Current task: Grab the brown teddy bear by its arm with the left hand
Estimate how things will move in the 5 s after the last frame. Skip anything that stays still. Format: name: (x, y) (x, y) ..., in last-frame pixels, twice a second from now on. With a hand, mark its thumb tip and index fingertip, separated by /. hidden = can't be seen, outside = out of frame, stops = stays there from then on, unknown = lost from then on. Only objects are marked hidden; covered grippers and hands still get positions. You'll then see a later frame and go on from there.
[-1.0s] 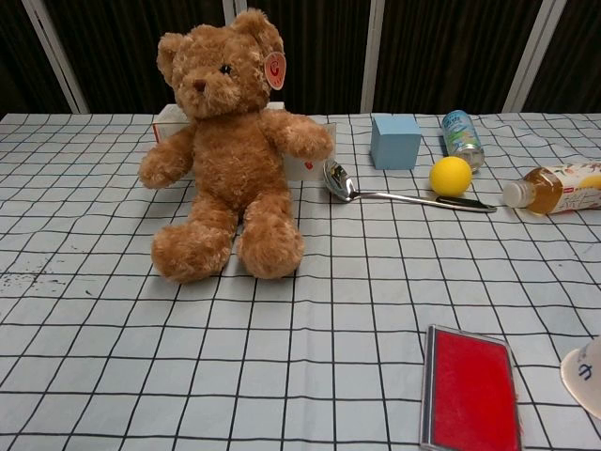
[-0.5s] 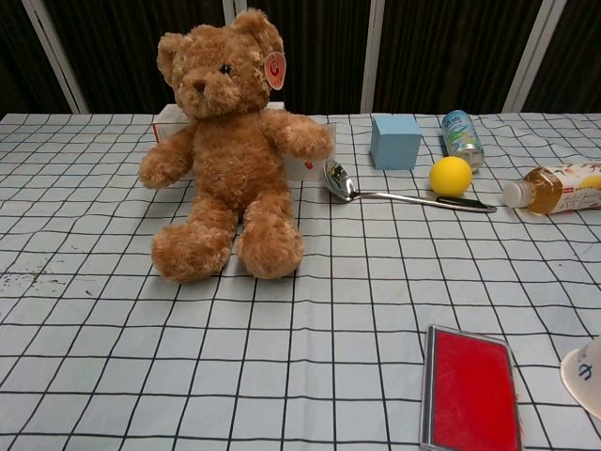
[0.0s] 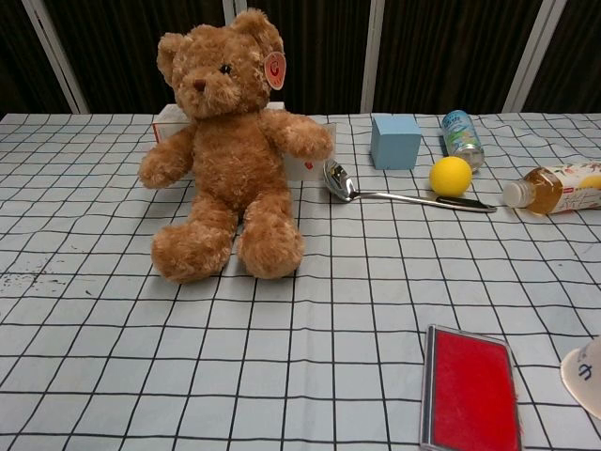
robot hand with orange thumb: outside outside outside (125, 166)/(116, 138) (159, 178)/(147, 150) (183, 179)/(165, 150) (174, 171)/(160, 149) (177, 158)/(163, 134) (178, 137)/(157, 109) (160, 155)/(143, 127) (163, 147)/(143, 119)

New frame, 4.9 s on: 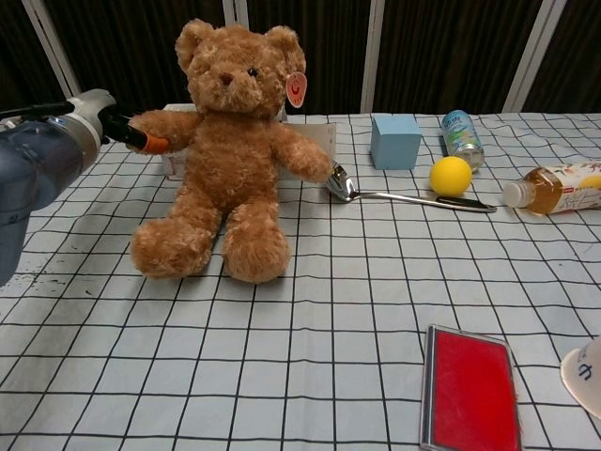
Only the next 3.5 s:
brown teddy bear: (227, 155) (211, 157) (214, 156) (202, 156) (207, 157) (202, 157) (195, 157) (202, 157)
robot hand with orange thumb: (167, 146)/(146, 117) (152, 152)/(136, 123) (155, 149)/(138, 120) (142, 150)/(126, 121) (150, 151)/(134, 122) (155, 166)/(136, 128) (157, 180)/(133, 120) (161, 169)/(133, 95)

